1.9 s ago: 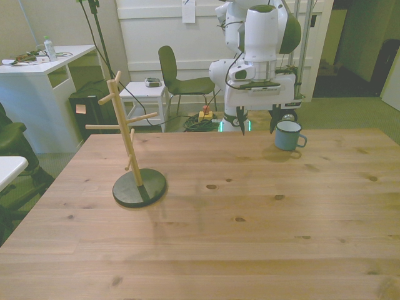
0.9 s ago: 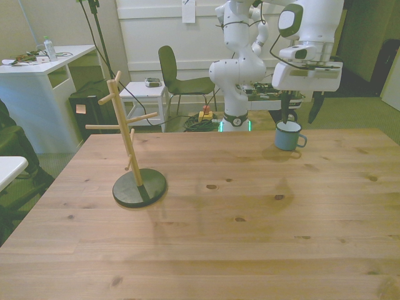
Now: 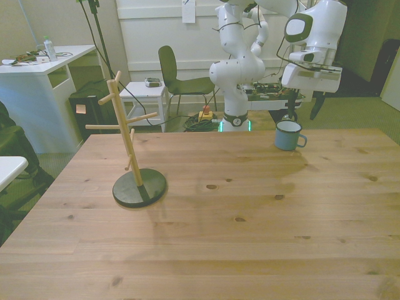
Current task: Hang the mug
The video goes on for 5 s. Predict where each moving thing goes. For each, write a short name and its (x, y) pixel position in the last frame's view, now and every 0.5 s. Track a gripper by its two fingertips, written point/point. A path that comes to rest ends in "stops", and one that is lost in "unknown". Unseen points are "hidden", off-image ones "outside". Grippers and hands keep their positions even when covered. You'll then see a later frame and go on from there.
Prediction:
blue mug: (289, 136) (289, 136) (290, 137) (291, 137) (293, 137) (296, 137) (291, 139) (269, 136) (239, 130) (213, 123) (195, 114)
robot gripper: (290, 119)/(311, 120) (291, 126)/(311, 127) (294, 129)/(312, 130) (297, 132)/(313, 133) (301, 134)/(311, 134) (303, 134)/(308, 134) (298, 136)/(303, 135) (277, 134)/(281, 134) (247, 127)/(252, 128) (221, 119)/(226, 122) (202, 111)/(207, 114)

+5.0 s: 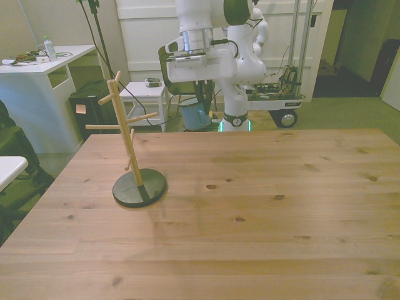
blue mug: (195, 114) (180, 114) (170, 112) (166, 110) (159, 111) (159, 111) (157, 112) (153, 114) (147, 115) (141, 116) (139, 118)
robot gripper: (202, 111)/(207, 114) (187, 111)/(192, 114) (179, 109)/(183, 112) (174, 107)/(179, 111) (168, 107)/(172, 111) (168, 108)/(172, 112) (165, 109)/(169, 113) (161, 111)/(165, 115) (155, 112)/(160, 116) (150, 112)/(155, 116) (148, 115)/(152, 119)

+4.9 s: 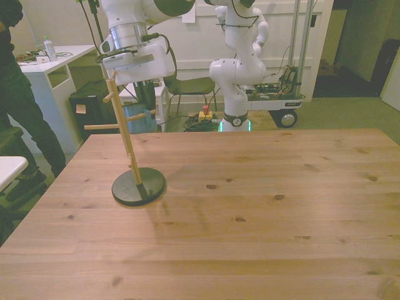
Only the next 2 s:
blue mug: (139, 118) (139, 118) (144, 130) (146, 135) (146, 136)
robot gripper: (148, 115)/(152, 119) (148, 115)/(152, 119) (145, 115)/(154, 118) (142, 114)/(157, 116) (141, 113)/(159, 114)

